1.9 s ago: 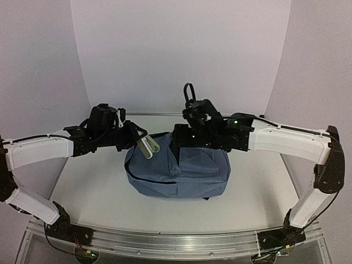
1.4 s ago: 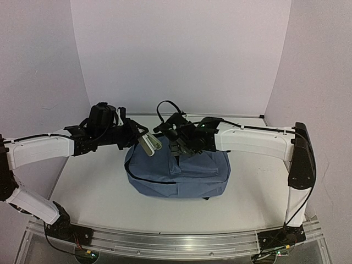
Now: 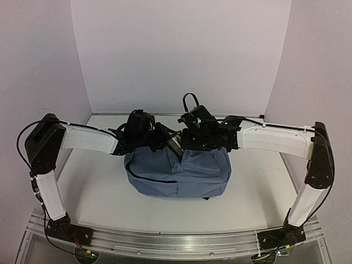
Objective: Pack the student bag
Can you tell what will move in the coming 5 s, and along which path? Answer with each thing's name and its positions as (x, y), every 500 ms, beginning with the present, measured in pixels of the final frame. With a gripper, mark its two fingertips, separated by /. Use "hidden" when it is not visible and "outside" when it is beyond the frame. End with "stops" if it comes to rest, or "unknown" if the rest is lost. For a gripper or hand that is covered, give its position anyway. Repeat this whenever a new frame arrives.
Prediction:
blue backpack: (178, 164) (179, 164) (179, 164) (180, 164) (184, 165) (187, 165) (192, 167) stops
pale green stapler: (177, 146) (182, 148) (181, 148) (183, 148) (188, 150) (193, 152) (198, 156) stops
robot's left gripper: (173, 139)/(176, 134) (175, 143)/(182, 136) (163, 144)/(174, 139) (171, 141)/(174, 139) (177, 143)/(179, 142) (185, 145)/(187, 144) (191, 155)/(193, 154) (184, 149)/(191, 147) (179, 152)/(189, 148) (185, 150)/(185, 150) (194, 148)/(194, 148)
robot's right gripper: (188, 141)/(188, 141) (191, 140)/(191, 140) (191, 140)/(191, 140) (191, 140)/(191, 140) (191, 140)/(191, 140) (194, 140)/(194, 140) (197, 141)/(197, 141) stops

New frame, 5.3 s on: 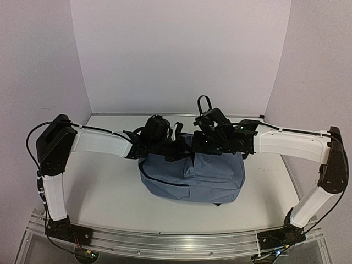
blue backpack: (192, 168) (188, 169) (184, 172) (182, 174) (181, 175) (181, 177) (181, 177) (181, 177) (181, 178) (171, 171) (151, 170)
robot's left gripper: (194, 153)/(194, 153) (183, 153)/(183, 153) (177, 157)/(177, 157) (175, 160)/(175, 160) (172, 160)/(174, 159) (162, 144)/(175, 139) (131, 154)/(149, 147) (114, 189)/(131, 180) (132, 184)/(134, 183) (126, 157)/(126, 157) (136, 134)/(137, 133)
robot's right gripper: (196, 144)/(196, 144) (186, 150)/(186, 150) (181, 136)/(193, 139) (182, 136)/(190, 137) (183, 157)/(188, 157) (183, 160)/(189, 161) (203, 135)/(217, 138) (213, 143)/(225, 147) (214, 151)/(222, 153) (213, 159)/(215, 160) (177, 194)/(181, 195)

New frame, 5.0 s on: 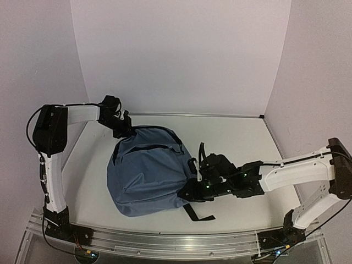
robot's left gripper: (135, 134)/(136, 134) (122, 122)/(136, 115) (117, 148)/(130, 139) (115, 149)/(128, 139) (114, 152)/(127, 142) (112, 150)/(125, 140) (109, 151)/(121, 140) (107, 152)/(119, 141) (111, 148)/(123, 139) (115, 161)/(125, 153) (124, 163)/(126, 161)
robot's right gripper: (179, 194)/(182, 194) (189, 150)/(200, 154) (177, 150)/(185, 154) (174, 149)/(178, 155) (177, 151)/(180, 159) (177, 153)/(179, 160) (175, 151)/(177, 157) (175, 150)/(175, 150) (168, 140)/(168, 140) (163, 141)/(163, 141) (160, 140)/(160, 140)

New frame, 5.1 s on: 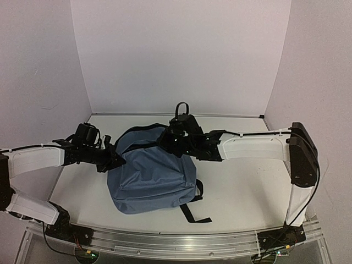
robot's left gripper: (125, 163)/(125, 162) (124, 162)/(125, 162) (127, 162)/(127, 162) (128, 162)/(128, 162) (111, 159)/(116, 155) (103, 156)/(111, 150) (116, 157)/(124, 152) (120, 153)/(123, 151) (121, 151)/(121, 151) (120, 150)/(120, 150) (115, 156)/(115, 156)
robot's right gripper: (158, 141)/(158, 141) (148, 144)/(148, 144) (137, 149)/(137, 149) (130, 149)/(130, 149) (122, 152)/(123, 152) (116, 141)/(124, 142) (150, 134)/(161, 136) (163, 141)/(174, 143) (157, 148)/(170, 149) (161, 155)/(161, 155) (164, 154)/(164, 154)

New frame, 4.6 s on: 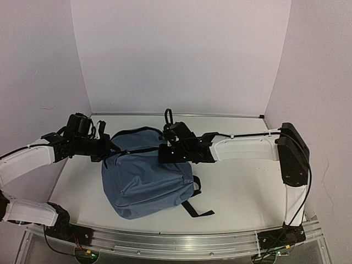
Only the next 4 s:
blue backpack: (146, 172) (146, 172) (148, 170) (150, 169) (152, 168) (154, 166) stops
robot's left gripper: (119, 150)/(119, 150) (113, 156)/(114, 156) (109, 161)/(109, 161) (115, 160)/(115, 160) (120, 150)/(123, 148) (97, 150)/(112, 139) (66, 137)/(81, 125) (48, 129)/(66, 122) (47, 130)/(66, 122)
robot's right gripper: (162, 155)/(162, 155) (164, 154)/(164, 154) (165, 153)/(165, 153) (167, 152)/(167, 152) (170, 147)/(176, 148) (177, 123)/(198, 126) (240, 117)/(259, 124) (270, 112)/(290, 118) (272, 114)/(292, 120)

